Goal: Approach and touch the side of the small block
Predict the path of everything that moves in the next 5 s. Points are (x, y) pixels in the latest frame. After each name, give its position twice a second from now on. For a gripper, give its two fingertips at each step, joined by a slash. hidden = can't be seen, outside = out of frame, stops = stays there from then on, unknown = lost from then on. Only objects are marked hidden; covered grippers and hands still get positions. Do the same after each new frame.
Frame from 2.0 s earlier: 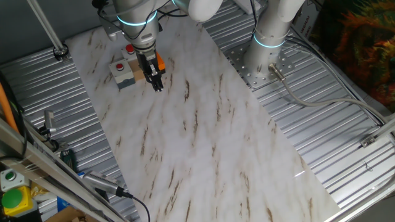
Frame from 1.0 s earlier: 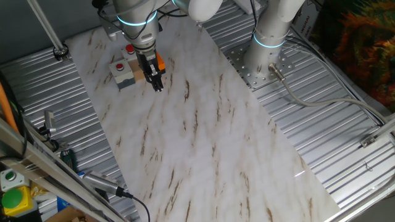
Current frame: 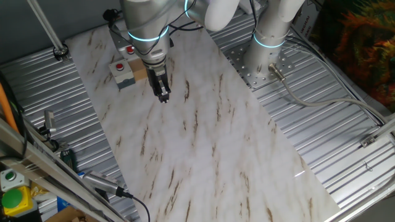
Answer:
gripper: (164, 103)/(159, 92) (163, 99)/(162, 97) (162, 98)/(162, 98) (162, 98)/(162, 98) (160, 103)/(160, 103) (165, 108)/(165, 108) (170, 108)/(170, 108) (170, 107)/(170, 107) (165, 95)/(165, 95) (152, 84)/(152, 84) (152, 83)/(152, 83)

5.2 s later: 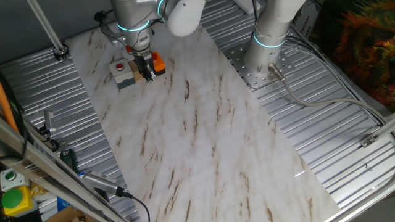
gripper: (149, 83)/(149, 83) (148, 82)/(148, 82) (146, 80)/(146, 80) (146, 80)/(146, 80) (145, 80)/(145, 80) (145, 80)/(145, 80) (145, 80)/(145, 80) (144, 79)/(144, 79) stops

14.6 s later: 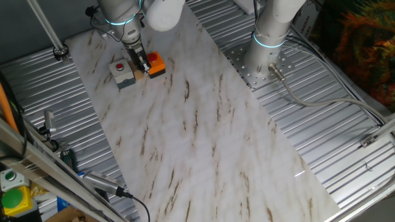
gripper: (145, 75)/(145, 75) (146, 75)/(146, 75) (145, 74)/(145, 74) (146, 74)/(146, 74) (145, 74)/(145, 74) (145, 73)/(145, 73) (145, 73)/(145, 73) (145, 73)/(145, 73) (146, 77)/(146, 77) (150, 82)/(150, 82) (150, 82)/(150, 82)

